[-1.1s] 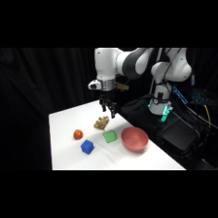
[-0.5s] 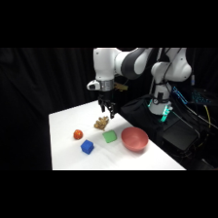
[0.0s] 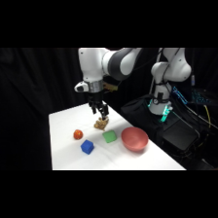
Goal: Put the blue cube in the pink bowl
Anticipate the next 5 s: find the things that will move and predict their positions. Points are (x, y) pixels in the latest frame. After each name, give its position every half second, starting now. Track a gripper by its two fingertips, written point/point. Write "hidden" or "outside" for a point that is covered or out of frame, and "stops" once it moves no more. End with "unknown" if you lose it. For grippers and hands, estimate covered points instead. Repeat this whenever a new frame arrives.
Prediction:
blue cube: (87, 147) (87, 147) (87, 147) (87, 147) (87, 147) (87, 147) (87, 147) (87, 147) (88, 148) (89, 147) (92, 140)
gripper: (94, 113)/(103, 119) (82, 113)/(91, 119) (73, 117)/(83, 123) (73, 126)/(84, 131) (74, 131)/(85, 136) (76, 137)/(87, 142) (81, 141)/(92, 146) (84, 144)/(95, 149) (87, 147)/(93, 150) (86, 147)/(92, 150) (88, 140)/(94, 143)

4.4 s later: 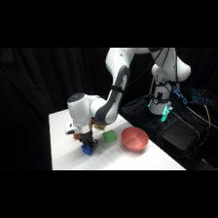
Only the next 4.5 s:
blue cube: (88, 148) (91, 141) (95, 134) (101, 129) (112, 127) (121, 127) (127, 128) (132, 131) (134, 134) (135, 140)
gripper: (86, 147)/(92, 150) (88, 142)/(93, 145) (90, 133)/(96, 137) (99, 128)/(106, 131) (109, 126)/(117, 129) (119, 126)/(126, 129) (125, 127)/(132, 130) (129, 130)/(136, 133) (131, 133)/(138, 135) (129, 131)/(142, 136)

